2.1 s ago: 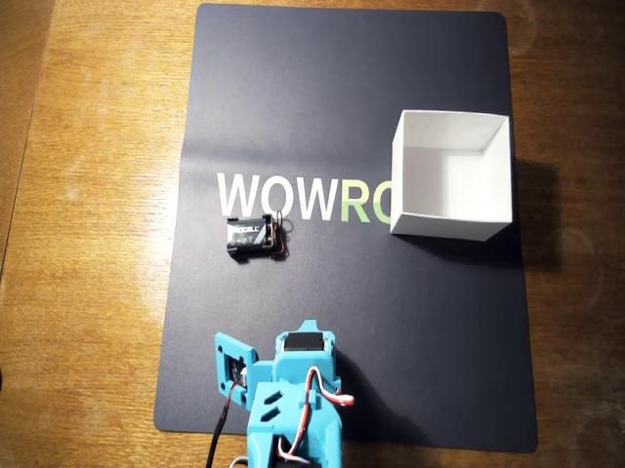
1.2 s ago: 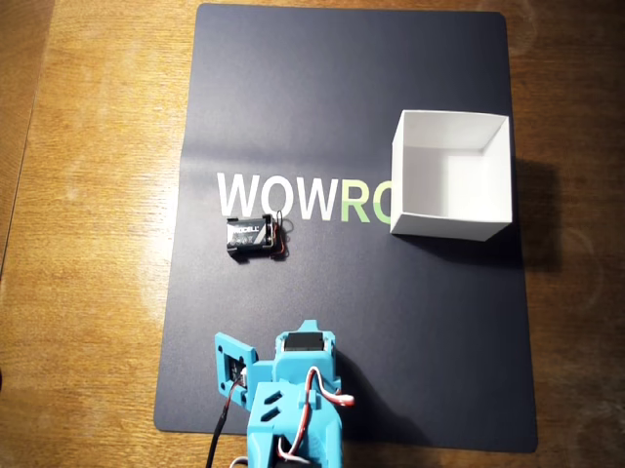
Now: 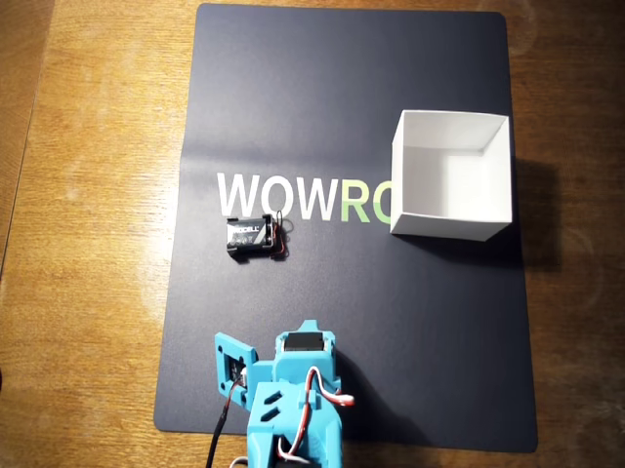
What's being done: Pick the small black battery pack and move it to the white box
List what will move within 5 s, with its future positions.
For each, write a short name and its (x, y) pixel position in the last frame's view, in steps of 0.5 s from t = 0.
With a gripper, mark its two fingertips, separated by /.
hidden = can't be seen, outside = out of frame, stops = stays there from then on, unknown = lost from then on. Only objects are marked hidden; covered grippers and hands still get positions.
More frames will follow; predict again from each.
blue robot gripper: (311, 321)/(311, 327) (311, 321)/(311, 327) (311, 321)/(311, 327) (302, 315)/(302, 321) (279, 300)/(280, 306) (267, 265)/(269, 274) (259, 244)/(266, 266) (247, 229)/(260, 270) (241, 237)/(252, 281) (236, 224)/(248, 267) (238, 220)/(250, 264)

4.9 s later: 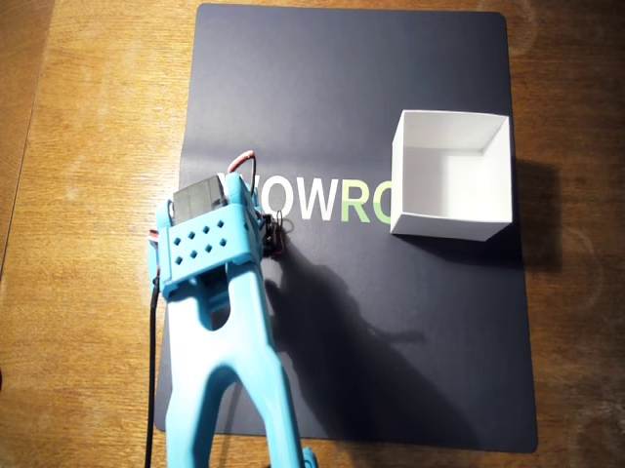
small black battery pack: (252, 235) (252, 235) (252, 235) (252, 235) (252, 235) (252, 234) (254, 239) (255, 243) (258, 248) (261, 253) (261, 253)
blue robot gripper: (237, 220)/(249, 264) (242, 218)/(252, 263) (245, 218)/(254, 262) (245, 215)/(254, 259) (245, 215)/(253, 257) (245, 215)/(253, 255) (247, 222)/(255, 257) (250, 228)/(256, 260) (252, 232)/(259, 264) (255, 236)/(262, 269) (255, 236)/(262, 269)

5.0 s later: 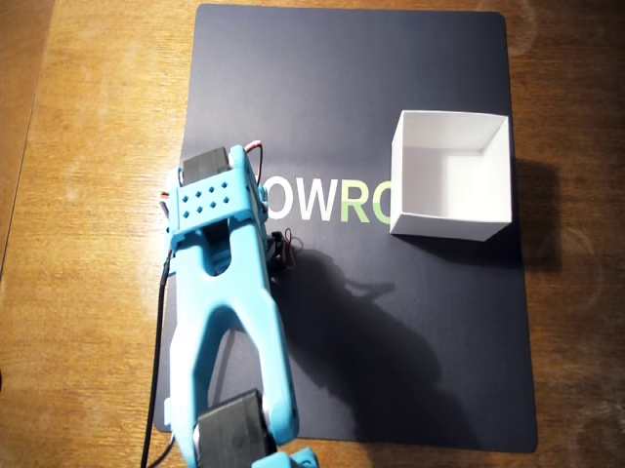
small black battery pack: (261, 253) (271, 217) (282, 182) hidden hidden hidden (469, 165) (463, 166) hidden hidden hidden
blue robot gripper: (255, 236)/(262, 269) (266, 200)/(272, 235) (277, 164)/(283, 200) (321, 122)/(327, 160) (405, 106)/(408, 147) (460, 122)/(460, 163) (468, 141)/(469, 179) (457, 149)/(465, 184) (448, 142)/(461, 183) (442, 128)/(457, 180) (407, 93)/(416, 156)

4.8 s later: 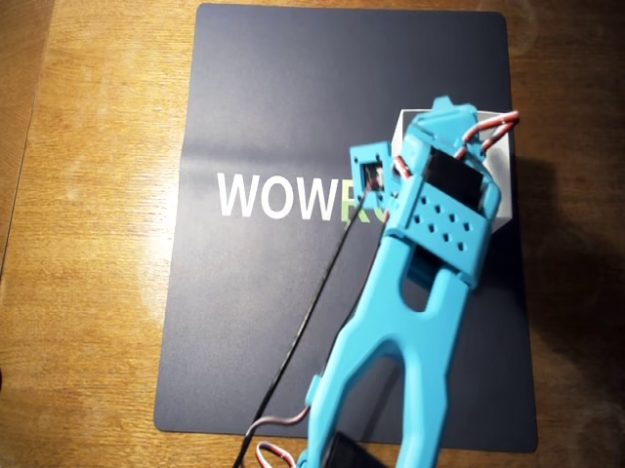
blue robot gripper: (437, 107)/(449, 169) (361, 72)/(366, 137) (318, 68)/(318, 134) (309, 65)/(307, 130) (310, 117)/(307, 175) (311, 197)/(308, 246) (311, 253)/(309, 286) (310, 298)/(309, 311) (310, 322)/(310, 328) (311, 328)/(311, 333) (311, 328)/(311, 333)

